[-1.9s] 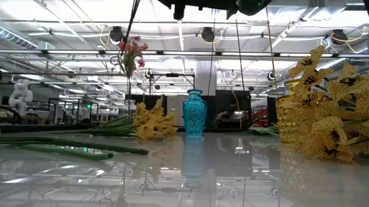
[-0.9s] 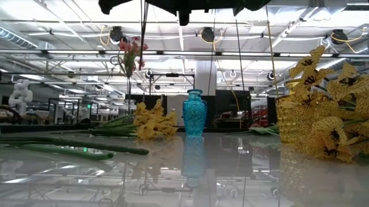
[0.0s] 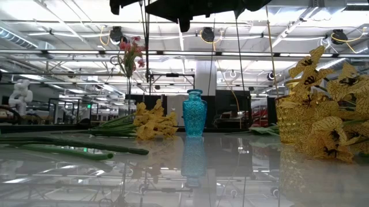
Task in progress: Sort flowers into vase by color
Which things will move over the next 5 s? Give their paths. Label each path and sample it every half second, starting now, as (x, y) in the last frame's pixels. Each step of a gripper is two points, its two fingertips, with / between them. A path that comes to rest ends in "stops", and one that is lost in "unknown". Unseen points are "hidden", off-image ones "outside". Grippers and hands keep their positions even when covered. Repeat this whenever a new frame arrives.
pink flower bunch with thin stems: (146, 22) (141, 22) (129, 21) (132, 24) (142, 24) (146, 33) (149, 39) (150, 47) (150, 53) stops
robot's left gripper: outside outside outside (137, 17)/(137, 17) (147, 18)/(148, 17) (149, 33)/(149, 33) (151, 40)/(151, 40) (151, 48)/(154, 47) (139, 61)/(145, 61) (125, 55)/(130, 54) (108, 45)/(110, 37)
robot's right gripper: (148, 9)/(148, 9) (156, 16)/(158, 21) (183, 24)/(185, 30) (191, 23)/(192, 28) (212, 4)/(212, 12) outside/(212, 6) outside/(212, 6) outside/(212, 6) outside/(213, 8) (216, 2)/(214, 10) (218, 5)/(217, 13)

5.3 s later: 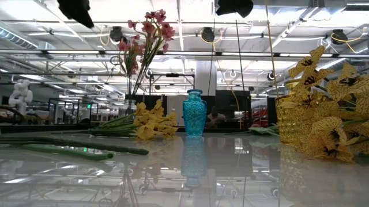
pink flower bunch with dark stem: (61, 143) (61, 143) (61, 143) (61, 143) (61, 142) (61, 142) (64, 139) (52, 64) (58, 54) (66, 53) (68, 53)
robot's left gripper: (93, 28)/(84, 13) (67, 49)/(37, 31) (80, 95)/(43, 93) (82, 126)/(47, 129) (69, 133)/(46, 136) (58, 145)/(38, 150) (55, 146)/(53, 147) (95, 59)/(95, 59) (136, 52)/(136, 52) (145, 48)/(145, 48) (146, 47)/(146, 47)
robot's right gripper: (219, 6)/(217, 14) (220, 0)/(218, 9) outside/(218, 9) outside/(218, 9) outside/(218, 8) outside/(217, 8) outside/(217, 8) (215, 5)/(210, 13) (209, 14)/(202, 24) (197, 36)/(193, 43) (195, 46)/(192, 50)

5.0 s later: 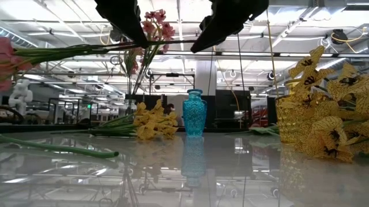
pink flower bunch with dark stem: (68, 53) (68, 53) (72, 74) (101, 47) hidden hidden hidden hidden hidden hidden hidden
robot's left gripper: (146, 47)/(146, 47) (146, 48)/(146, 47) (149, 36)/(149, 32) outside outside outside outside outside outside outside outside
robot's right gripper: (195, 46)/(192, 50) (192, 48)/(191, 48) (197, 54)/(197, 54) (221, 29)/(221, 29) outside outside outside outside outside outside outside

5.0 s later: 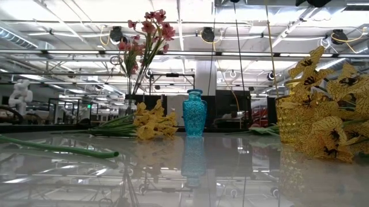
pink flower bunch with dark stem: hidden hidden hidden (114, 26) (114, 33) (117, 38) (119, 40) (119, 42) (120, 43) (120, 45) (121, 46)
robot's left gripper: outside outside outside (109, 10)/(110, 10) (114, 23)/(114, 23) (119, 34)/(120, 34) (121, 39)/(121, 39) (123, 44)/(124, 44) (120, 44)/(125, 44) (117, 45)/(124, 45) (111, 43)/(122, 41)

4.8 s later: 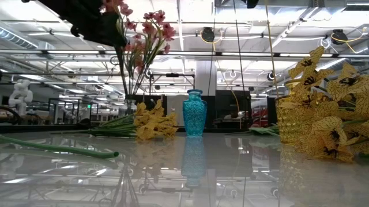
pink flower bunch with thin stems: (149, 54) (151, 55) (155, 56) stops
robot's left gripper: (114, 44)/(125, 45) (99, 50)/(108, 48) (91, 48)/(93, 35) (91, 49)/(87, 32) (96, 58)/(84, 40) (95, 90)/(83, 88) (103, 95)/(95, 93) (124, 93)/(116, 92) (126, 91)/(118, 87) (128, 89)/(121, 87) (128, 89)/(123, 87)
robot's right gripper: outside outside outside outside (241, 10)/(240, 14) (237, 4)/(237, 8) (239, 11)/(238, 15) (245, 32)/(246, 34) (246, 69)/(251, 70) (250, 107)/(260, 107) (255, 115)/(267, 112)

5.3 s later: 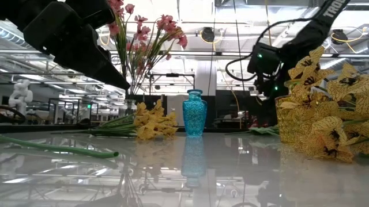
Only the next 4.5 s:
pink rose with green leaves: (264, 130) (264, 130) (262, 130) (256, 127) (248, 98) (243, 23) (244, 11) (226, 7) (222, 7) (222, 8)
robot's left gripper: (129, 87)/(124, 84) (130, 86)/(125, 83) (130, 86)/(124, 83) (130, 86)/(124, 83) (132, 83)/(127, 79) (170, 22)/outside outside (210, 5)/outside (217, 2)/outside (223, 2)/outside
robot's right gripper: (257, 126)/(270, 124) (258, 129)/(269, 128) (258, 132)/(267, 132) (260, 131)/(261, 131) (253, 103)/(254, 103) (241, 8)/(241, 8) outside outside outside outside

